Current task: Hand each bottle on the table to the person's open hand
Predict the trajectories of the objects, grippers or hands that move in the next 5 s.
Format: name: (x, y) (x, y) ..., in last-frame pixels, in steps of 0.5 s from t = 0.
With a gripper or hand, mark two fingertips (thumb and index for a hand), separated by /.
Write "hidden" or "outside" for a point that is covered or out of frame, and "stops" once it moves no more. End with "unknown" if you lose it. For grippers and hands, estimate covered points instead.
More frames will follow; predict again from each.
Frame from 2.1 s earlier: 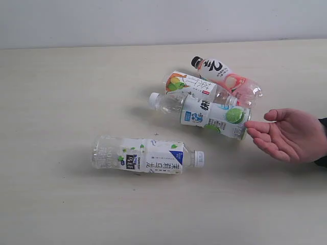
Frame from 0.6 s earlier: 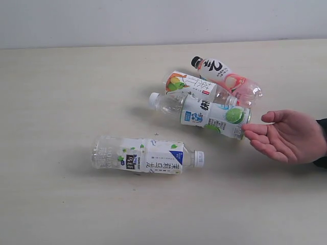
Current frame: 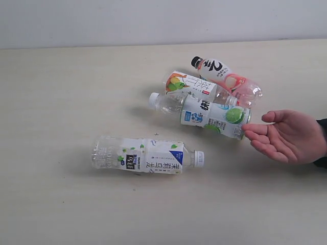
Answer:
clear Suntory tea bottle with white label: (148, 156) (148, 156) (148, 156) (148, 156) (148, 156) (146, 157) (133, 153) (136, 128) (156, 112) (189, 109) (230, 115)
robot's left gripper: outside (66, 62)/(70, 67) (138, 119)/(136, 161) (140, 138)/(140, 178) (145, 143)/(146, 181) (141, 153)/(143, 180) (128, 148)/(136, 177) (121, 126)/(150, 148) (138, 110)/(174, 123) (197, 87)/(240, 86) (245, 103)/(286, 89)

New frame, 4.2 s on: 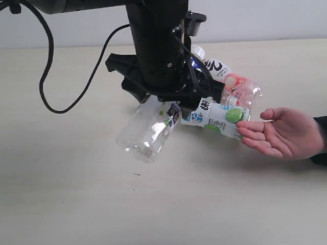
clear Suntory tea bottle with white label: (164, 106) (205, 112) (246, 118) (287, 124) (290, 119) (287, 124) (287, 125) (287, 124) (288, 123) stops
person's hand: (261, 116)/(237, 124) (263, 117)/(239, 127) (264, 119)/(242, 129) (266, 120)/(244, 132) (265, 118)/(243, 127) (267, 121)/(246, 132) (266, 121)/(245, 133) (264, 121)/(241, 134) (263, 120)/(237, 134) (262, 118)/(239, 130) (262, 117)/(241, 126)
robot's left gripper: (149, 105)/(186, 117) (232, 86)/(276, 74) (253, 113)/(293, 98) (271, 132)/(308, 115) (274, 129)/(311, 112) (271, 133)/(309, 117) (272, 132)/(309, 116) (271, 131)/(309, 115) (264, 131)/(313, 114) (264, 125)/(316, 110) (225, 99)/(280, 100)

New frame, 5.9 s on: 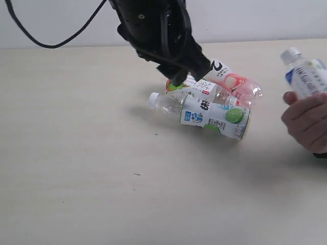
person's hand: (286, 96)/(284, 116) outside outside outside outside outside outside (265, 100)/(235, 111) (265, 101)/(234, 112) stops
robot's left gripper: (153, 58)/(179, 82) (81, 81)/(81, 82) (72, 103)/(72, 103) (73, 102)/(73, 102) (76, 99)/(76, 99) (77, 99)/(77, 100) (88, 94)/(89, 94) (113, 100)/(113, 100) (119, 99)/(119, 100) (159, 92)/(159, 96) (179, 81)/(175, 103)

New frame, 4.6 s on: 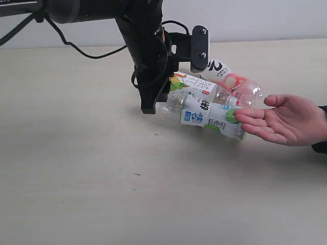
clear bottle with lime label: (202, 114) (202, 114) (202, 114) (202, 115) (200, 117) (197, 121) (191, 126) (191, 107) (194, 83) (215, 73) (261, 84)
pink peach bottle with black cap: (228, 80) (228, 80) (228, 80) (229, 79) (231, 79) (234, 78) stops
person's hand: (265, 101)/(234, 112) (264, 103)/(234, 114) (264, 104)/(234, 116) (265, 107)/(236, 120) (267, 109)/(237, 122) (268, 110)/(238, 123) (269, 111)/(239, 125) (267, 112)/(237, 127) (264, 114)/(235, 128) stops
robot's left gripper: (164, 86)/(162, 102) (182, 80)/(179, 102) (204, 94)/(197, 121) (208, 101)/(202, 127) (205, 103)/(199, 134) (203, 113)/(198, 143) (197, 123)/(192, 145) (184, 104)/(183, 127) (183, 72)/(194, 97) (201, 79)/(234, 91) (252, 86)/(294, 77)

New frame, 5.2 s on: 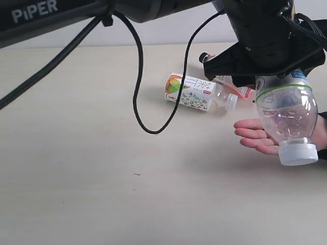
clear bottle with lime label: (280, 88) (286, 120) (287, 125) (286, 126) (286, 127) (287, 127) (293, 123) (301, 115) hidden hidden hidden
person's hand: (264, 112)/(235, 125) (268, 114)/(240, 128) (268, 116)/(240, 130) (267, 117)/(239, 132) (265, 119)/(240, 133) (262, 120)/(242, 133) (264, 116)/(249, 125) (269, 110)/(259, 115) outside outside outside
robot's left gripper: (258, 87)/(301, 76) (269, 118)/(304, 108) (268, 122)/(303, 112) (262, 122)/(311, 111) (256, 125)/(307, 117) (256, 123)/(307, 121) (248, 106)/(303, 106) (230, 98)/(231, 99) (147, 94)/(148, 94) (82, 55)/(82, 55) (73, 63)/(74, 64)

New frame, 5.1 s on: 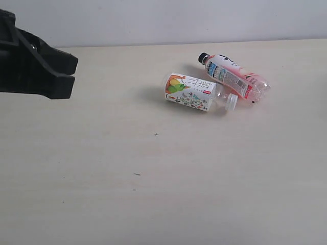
person's hand: outside outside (247, 97)/(227, 104) (245, 100)/(221, 107) (245, 102)/(219, 109) (245, 103)/(220, 109) (245, 104)/(221, 110) (246, 105)/(221, 112) (246, 106)/(221, 114) (245, 107)/(220, 117) (244, 109)/(219, 119)
robot's left gripper: (73, 64)/(73, 64) (73, 65)/(73, 65) (72, 65)/(73, 65) (72, 65)/(73, 65) (68, 75)/(68, 75) (4, 89)/(4, 90) (2, 98)/(2, 98) stops
robot's right gripper: outside outside outside outside outside outside outside outside (238, 18)/(261, 13) (218, 60)/(245, 51) (222, 73)/(248, 62)

